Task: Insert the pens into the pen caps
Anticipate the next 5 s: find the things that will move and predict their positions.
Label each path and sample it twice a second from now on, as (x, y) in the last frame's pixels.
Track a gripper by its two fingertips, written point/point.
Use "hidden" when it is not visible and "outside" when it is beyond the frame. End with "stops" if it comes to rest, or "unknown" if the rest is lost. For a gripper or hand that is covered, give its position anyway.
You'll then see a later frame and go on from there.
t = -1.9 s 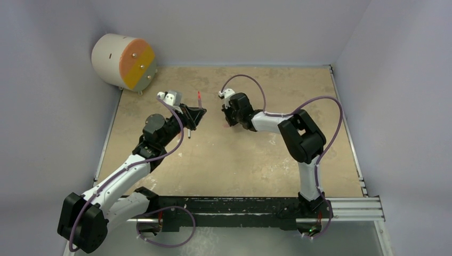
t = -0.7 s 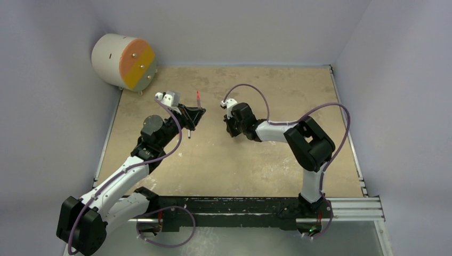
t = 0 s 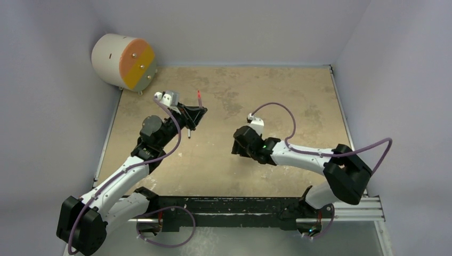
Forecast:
pink pen with red tip: (200, 100) (198, 102) (198, 102) (197, 101) (199, 102) (214, 111) (224, 115) (226, 116) stops
translucent pink pen cap: hidden hidden hidden hidden (254, 107) (248, 96) (241, 92) (235, 96) (230, 99) stops
robot's left gripper: (204, 107)/(206, 108) (203, 108)/(204, 109) (204, 108)/(205, 109) (203, 107)/(204, 108) (205, 110)/(206, 110) (224, 121)/(225, 122) (229, 122)/(229, 123) (230, 120)/(231, 121) (232, 122)/(233, 123) stops
robot's right gripper: (234, 146)/(247, 149) (248, 157)/(258, 164) (259, 170)/(268, 178) (263, 173)/(263, 173) (246, 137)/(247, 137) (245, 91)/(246, 91) (231, 97)/(231, 97) (229, 101)/(229, 101) stops

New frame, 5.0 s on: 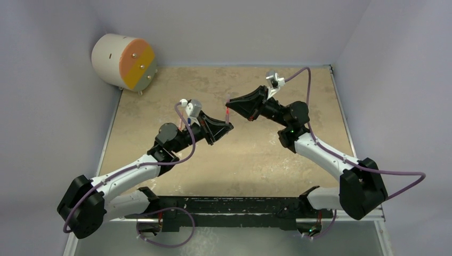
translucent pink pen cap: (229, 100) (228, 101) (228, 102) (228, 102) (227, 104) (227, 107) (227, 109) (228, 110) (229, 107) stops
robot's left gripper: (232, 124)/(233, 125) (231, 124)/(232, 125) (231, 125)/(232, 126) (230, 126)/(231, 127) (230, 126)/(231, 127) (230, 124)/(231, 125) (230, 126)/(231, 127) (229, 126)/(230, 127) (229, 120)/(230, 121) (228, 118)/(229, 120) (230, 115)/(231, 116)
robot's right gripper: (227, 101)/(227, 101) (227, 102)/(227, 102) (227, 103)/(227, 103) (226, 103)/(226, 103) (226, 105)/(227, 104) (226, 108)/(226, 108) (227, 111)/(227, 111) (228, 112)/(228, 111) (228, 104)/(229, 104) stops

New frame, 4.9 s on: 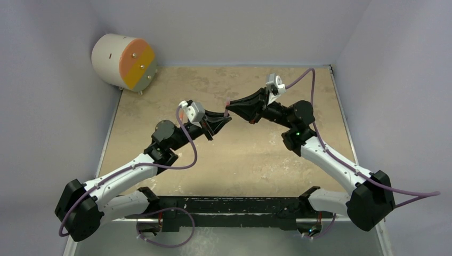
robot's right gripper: (227, 104)/(227, 104) (227, 103)/(227, 103) (226, 106)/(228, 102) (226, 110)/(229, 102) (226, 103)/(228, 94) (226, 99)/(227, 97) (227, 103)/(227, 101) (228, 108)/(228, 106) stops

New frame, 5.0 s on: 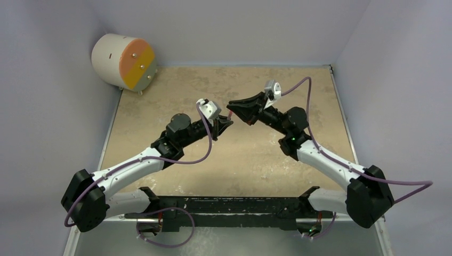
pink pen with red tip: (229, 117) (227, 123) (226, 128) (228, 128) (227, 126) (223, 124) hidden hidden hidden hidden (200, 135)
translucent pink pen cap: (230, 110) (228, 115) (227, 119) (228, 119) (228, 119) hidden hidden hidden hidden hidden (201, 126)
robot's left gripper: (231, 117)/(232, 119) (231, 119)/(232, 120) (229, 115)/(232, 119) (226, 115)/(233, 124) (190, 103)/(202, 112) (183, 104)/(194, 110) (184, 104)/(195, 110) (181, 105)/(193, 110) (178, 106)/(191, 111) (173, 108)/(186, 112) (175, 108)/(188, 113)
robot's right gripper: (226, 107)/(227, 106) (225, 108)/(226, 106) (222, 116)/(222, 115) (222, 116)/(223, 114) (224, 109)/(225, 108) (220, 110)/(221, 109) (219, 104)/(221, 103) (216, 111)/(218, 110) (197, 99)/(198, 98) (196, 117)/(196, 117) (195, 118)/(197, 119)

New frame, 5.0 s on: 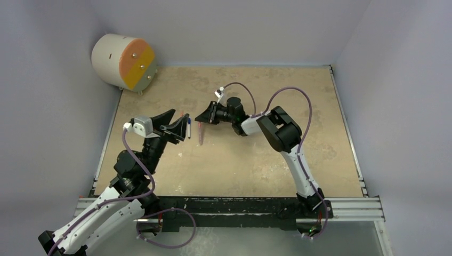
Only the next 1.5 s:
robot's left gripper: (175, 108)/(188, 113) (178, 109)/(190, 113) (183, 107)/(194, 108) (183, 110)/(197, 111)
robot's right gripper: (196, 119)/(197, 119) (200, 115)/(203, 115) (203, 129)/(203, 129) (199, 131)/(199, 131)

